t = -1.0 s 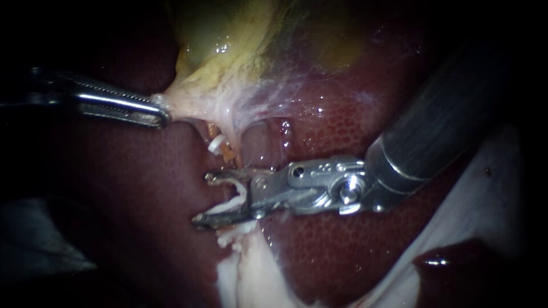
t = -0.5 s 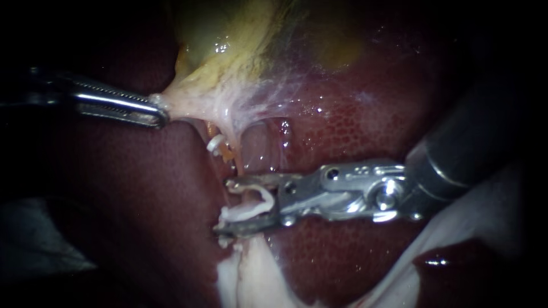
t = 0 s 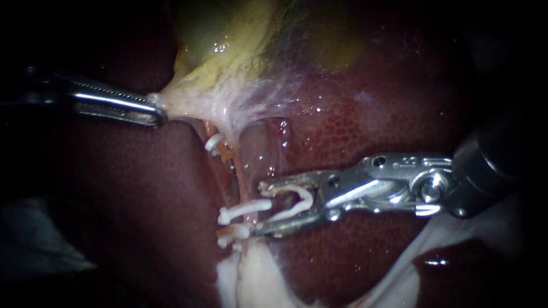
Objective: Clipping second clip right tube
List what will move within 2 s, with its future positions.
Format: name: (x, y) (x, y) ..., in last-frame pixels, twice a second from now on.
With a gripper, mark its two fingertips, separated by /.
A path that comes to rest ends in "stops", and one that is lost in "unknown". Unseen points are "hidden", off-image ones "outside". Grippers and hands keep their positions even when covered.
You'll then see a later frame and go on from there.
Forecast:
white surgical clip: (287, 205) (270, 201) (241, 210) (233, 216) (227, 220)
thin pink tube: (241, 183) (240, 182) (233, 182) (231, 184) (229, 186)
closed white surgical clip: (245, 210) (243, 210) (235, 214) (232, 219) (228, 223)
right gripper: (260, 187)/(250, 232) (248, 183)/(234, 224) (218, 194)/(211, 234) (206, 203)/(202, 239) (198, 210)/(194, 237)

